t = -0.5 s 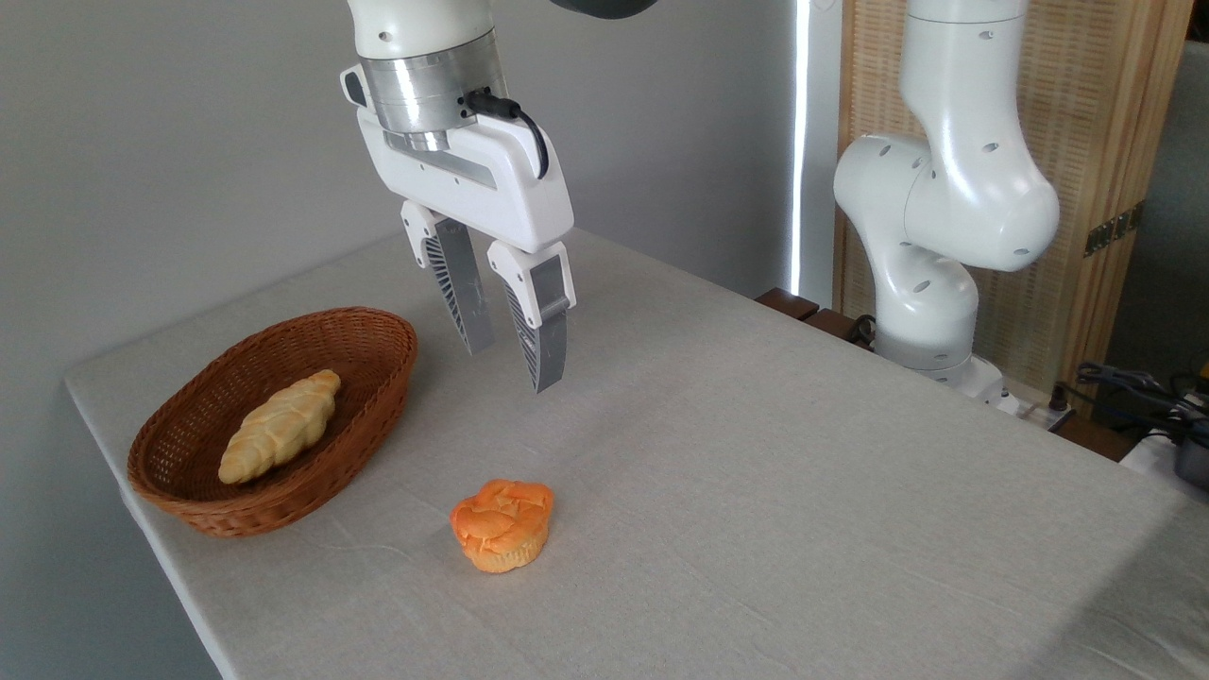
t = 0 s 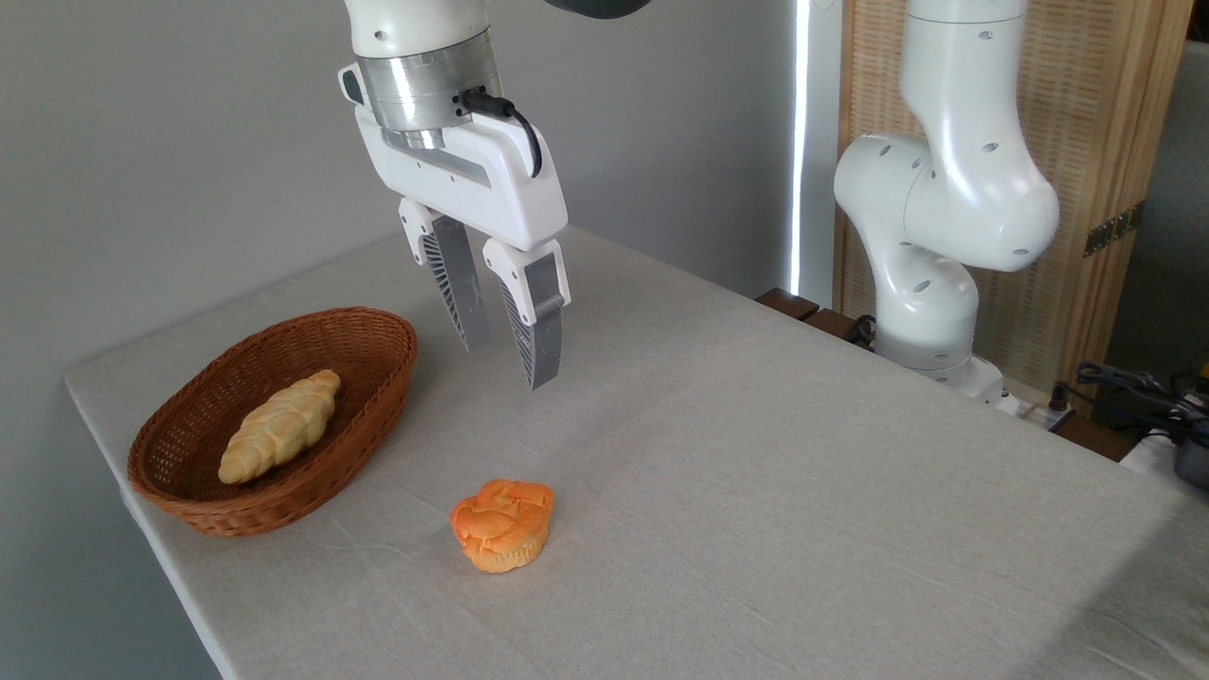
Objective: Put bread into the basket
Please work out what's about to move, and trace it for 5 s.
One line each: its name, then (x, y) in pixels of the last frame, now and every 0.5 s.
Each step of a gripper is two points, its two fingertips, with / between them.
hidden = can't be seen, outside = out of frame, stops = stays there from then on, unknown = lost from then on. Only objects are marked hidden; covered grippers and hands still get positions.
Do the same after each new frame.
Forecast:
orange muffin: (502, 525) (502, 525) (502, 525) (502, 525) (502, 525) (502, 524) (500, 523) (498, 522) (488, 515) (446, 474) (368, 409)
robot gripper: (474, 349)/(538, 387) (473, 371)/(536, 411) (472, 394)/(535, 435) (470, 416)/(533, 459) (476, 470)/(535, 517) (470, 491)/(526, 539) (471, 495)/(524, 542) (472, 496)/(521, 541) (465, 492)/(510, 533) (424, 452)/(467, 489) (344, 388)/(391, 425)

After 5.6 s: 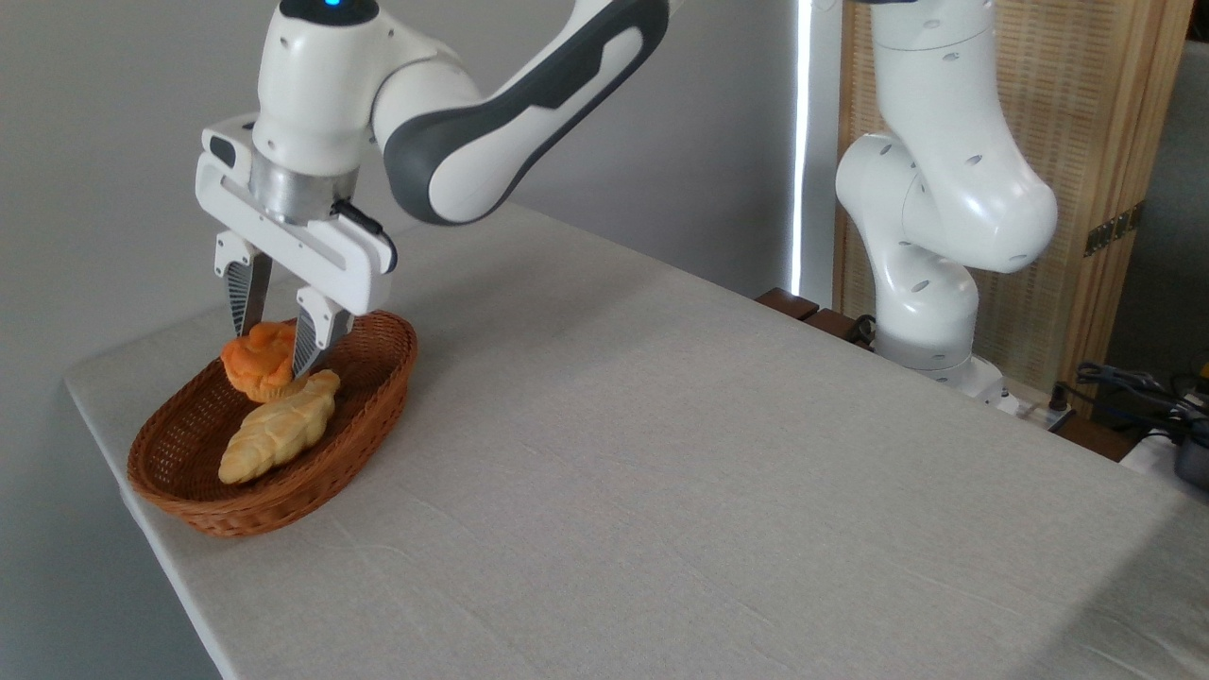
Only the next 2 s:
orange muffin: (270, 361) (248, 378) (237, 389) stops
robot gripper: (244, 338)/(299, 378) (233, 351)/(294, 394) (219, 353)/(285, 400) (271, 345)/(337, 390) (366, 346)/(429, 385)

